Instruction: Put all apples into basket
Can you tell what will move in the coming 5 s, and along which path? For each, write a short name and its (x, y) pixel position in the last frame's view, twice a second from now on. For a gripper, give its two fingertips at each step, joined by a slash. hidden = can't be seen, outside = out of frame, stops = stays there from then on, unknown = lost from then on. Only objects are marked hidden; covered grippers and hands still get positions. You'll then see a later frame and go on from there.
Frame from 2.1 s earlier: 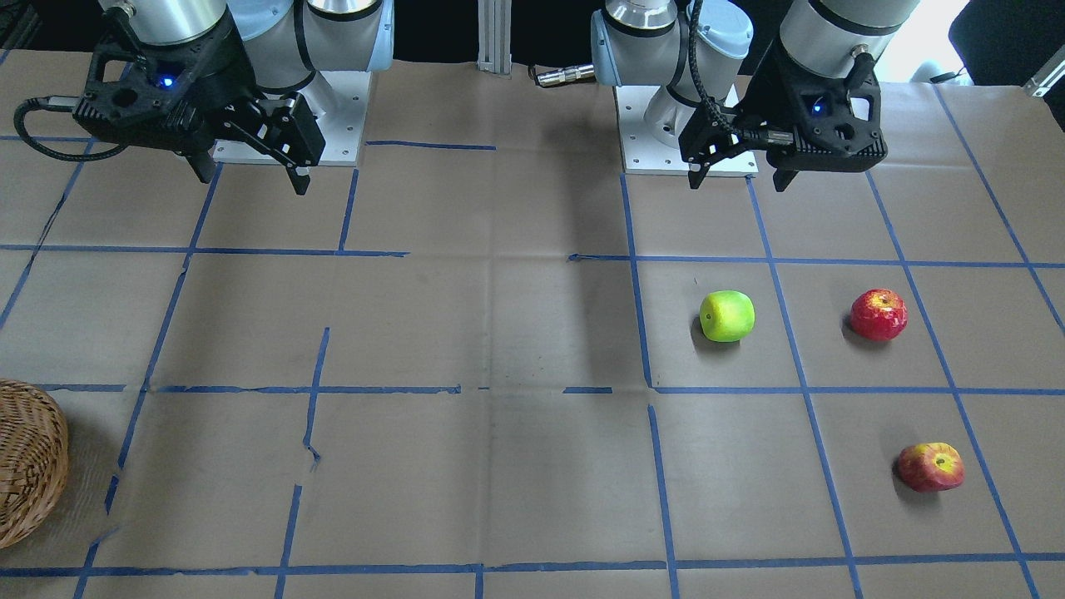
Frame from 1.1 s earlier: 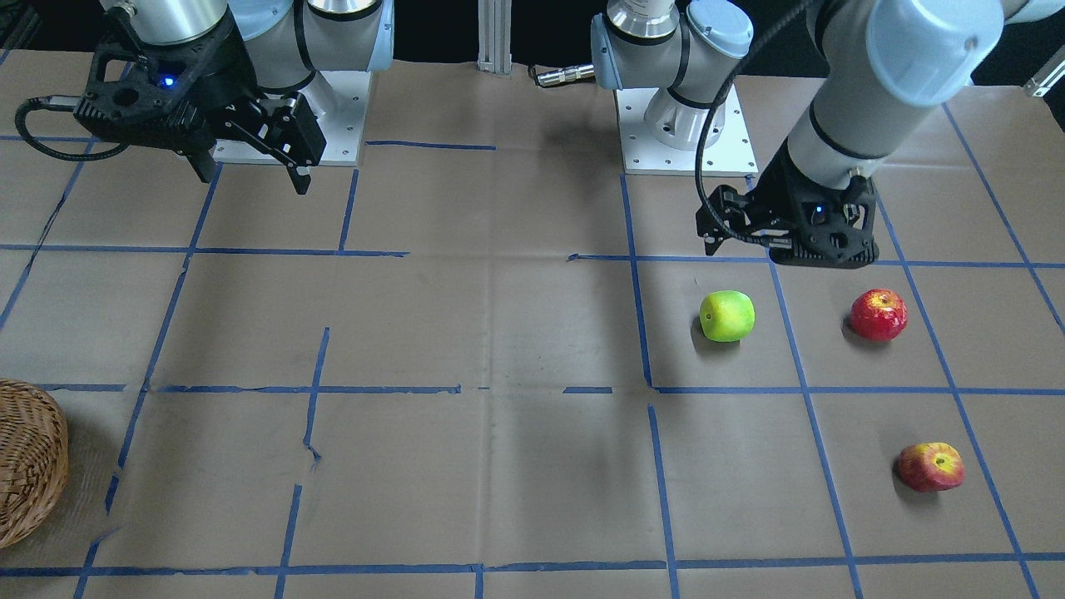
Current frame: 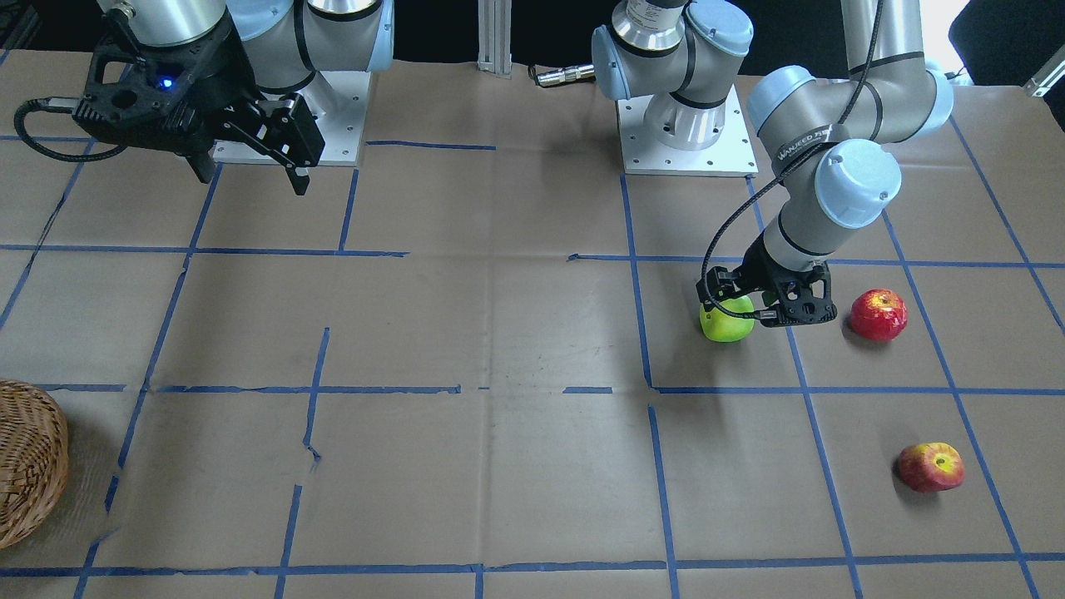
green apple: (727, 316) (727, 316) (715, 317) (674, 319) (633, 322) (557, 338) (482, 364) (480, 378) (479, 386) stops
robot's left gripper: (760, 301)/(706, 306) (758, 305)/(705, 310) (751, 313)/(700, 318) (753, 313)/(714, 317) (715, 317)/(670, 315) (560, 335)/(513, 327) (499, 376)/(455, 365) (507, 386)/(462, 376) (523, 388)/(459, 376) (747, 365)/(675, 360) (938, 329)/(875, 321)
robot's right gripper: (302, 190)/(216, 180) (303, 189)/(218, 178) (302, 189)/(217, 178) (302, 190)/(216, 179) (303, 188)/(217, 178) (304, 188)/(218, 178) (301, 189)/(216, 178) (301, 193)/(218, 181) (323, 232)/(246, 225) (351, 303)/(284, 299) (410, 335)/(346, 330)

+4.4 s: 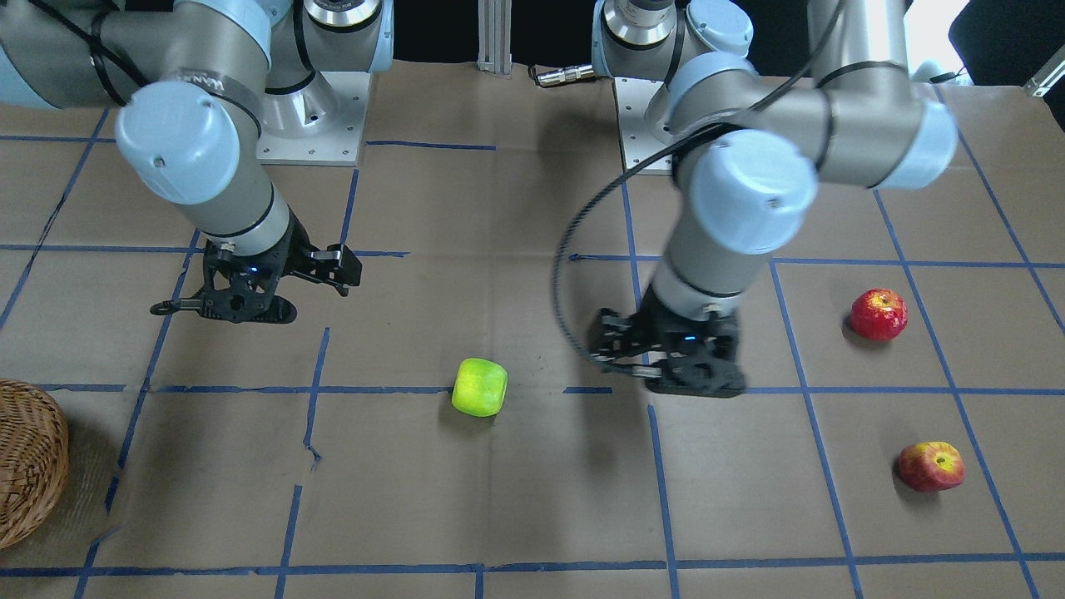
green apple: (479, 386) (479, 387) (479, 389) (479, 391) (478, 395) (390, 406) (142, 417) hidden hidden hidden hidden
red apple: (879, 314) (879, 314) (879, 314) (879, 314) (879, 314) (879, 315) (881, 320) (826, 312) (721, 312) (624, 347) (528, 381)
robot's left gripper: (673, 373)/(601, 367) (914, 338)/(846, 330) (951, 314)/(892, 307) (928, 310)/(872, 303) (917, 309)/(864, 301) (905, 308)/(854, 300) (903, 315)/(863, 310) (876, 308)/(832, 305) (704, 293)/(657, 288) (556, 340)/(510, 331) (506, 386)/(461, 378)
robot's right gripper: (344, 286)/(274, 282) (390, 327)/(326, 323) (475, 362)/(412, 353) (507, 379)/(446, 368) (503, 386)/(454, 377) (440, 399)/(393, 391) (174, 416)/(116, 410) outside outside outside outside

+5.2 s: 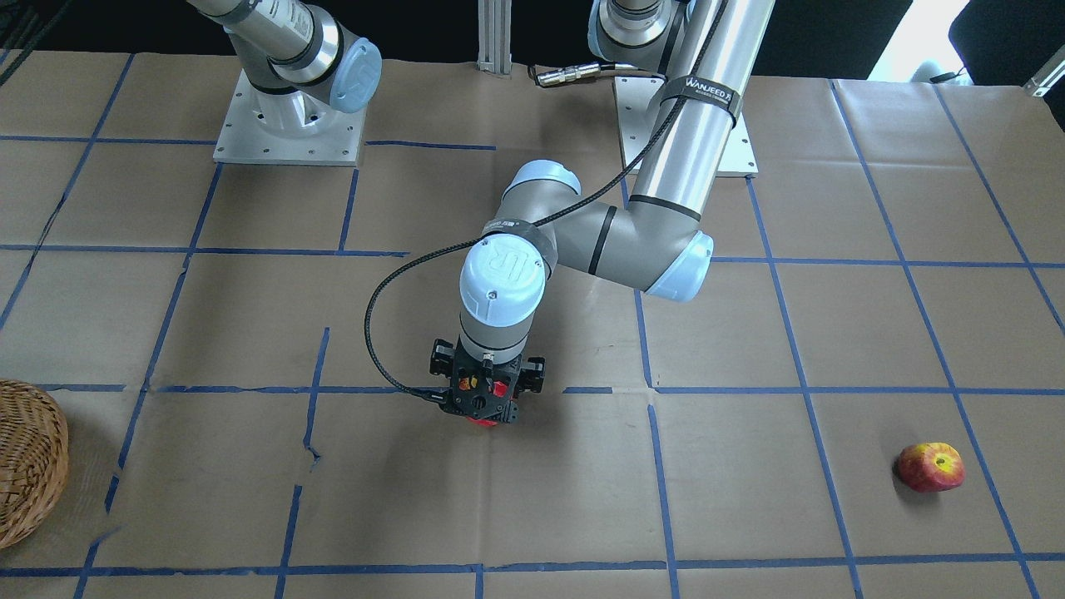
red apple: (484, 396) (484, 396) (485, 397) (486, 399) (467, 407) (436, 421) (323, 435) (118, 448) hidden hidden hidden
red-yellow apple: (930, 466) (930, 466) (930, 466) (930, 466) (930, 466) (930, 466) (927, 466) (879, 460) (697, 433) (514, 405) (500, 399)
robot's left gripper: (510, 389)/(459, 380) (593, 389)/(524, 379) (895, 406)/(823, 395) (993, 457)/(924, 448) (991, 486)/(925, 477) (970, 482)/(908, 474) (955, 475)/(905, 469) (912, 469)/(866, 464) (678, 421)/(629, 416) (533, 402)/(490, 395) (514, 399)/(464, 390)
robot's right gripper: outside (125, 385)/(42, 379) (356, 372)/(283, 365) (499, 376)/(434, 374) (508, 388)/(448, 387) (496, 396)/(450, 395) (376, 429)/(322, 423) (105, 432)/(35, 434) outside stops

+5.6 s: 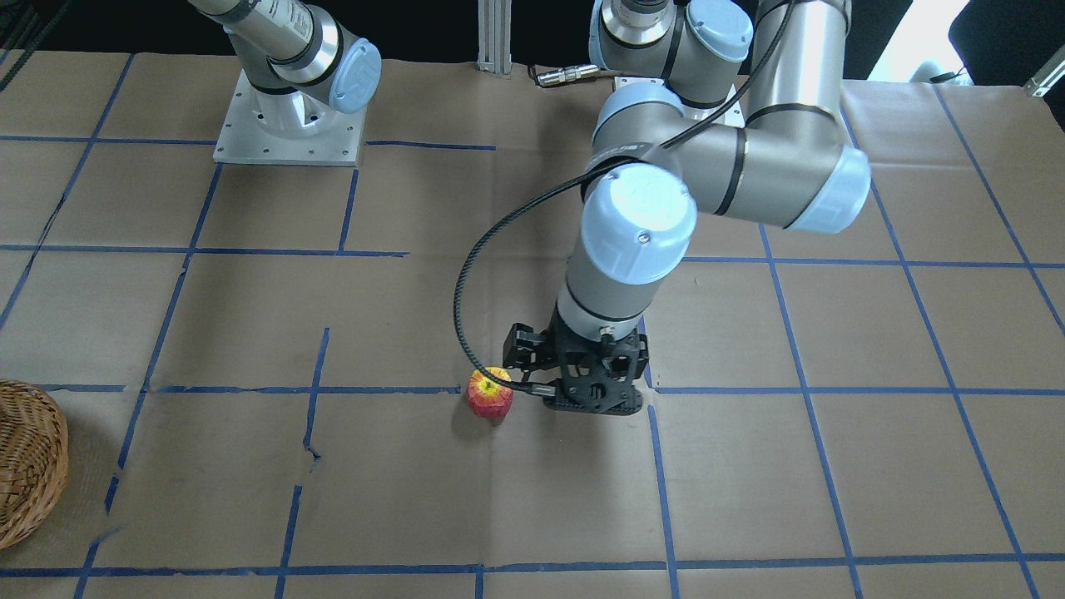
red-yellow apple: (489, 393) (489, 393) (488, 394) (485, 397) (483, 400) (374, 419) (197, 443) (9, 463) (3, 464) stops
robot's left gripper: (600, 379)/(529, 373) (709, 284)/(632, 286) (741, 207)/(664, 211) (773, 205)/(699, 213) (778, 201)/(704, 209) (774, 191)/(699, 197) stops
robot's right gripper: outside (134, 398)/(46, 407) (387, 404)/(313, 398) (504, 400)/(441, 393) (514, 392)/(461, 388) (461, 417)/(416, 410) (229, 441)/(174, 437) (23, 457)/outside (1, 462)/outside (2, 451)/outside outside

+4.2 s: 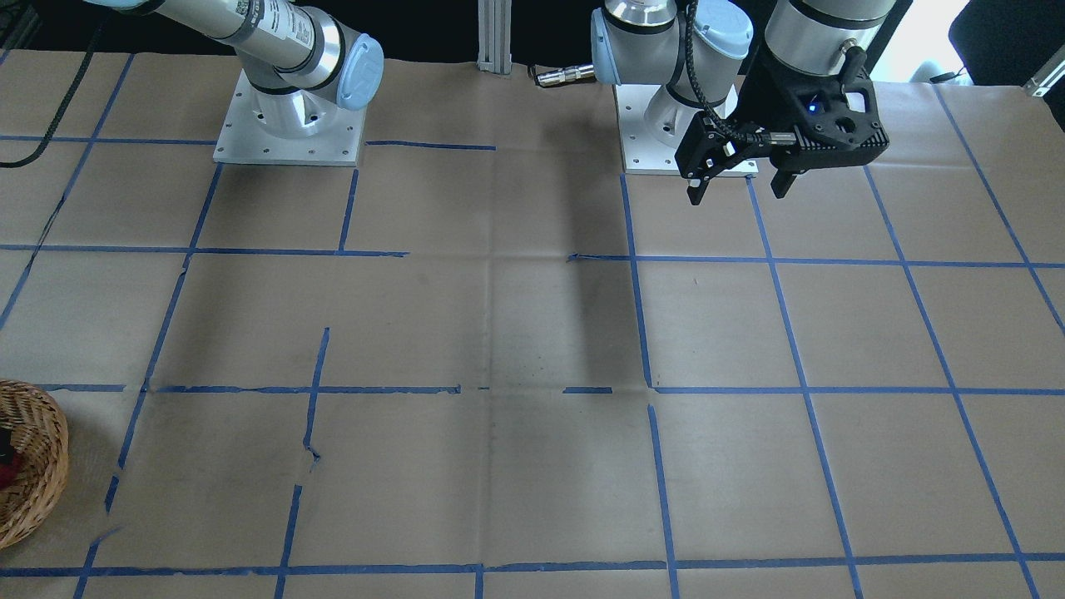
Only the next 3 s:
robot's right gripper: (5, 459)/outside outside (15, 313)/outside (52, 172)/outside (137, 171)/(44, 164) (271, 191)/(181, 181) (299, 191)/(211, 179)

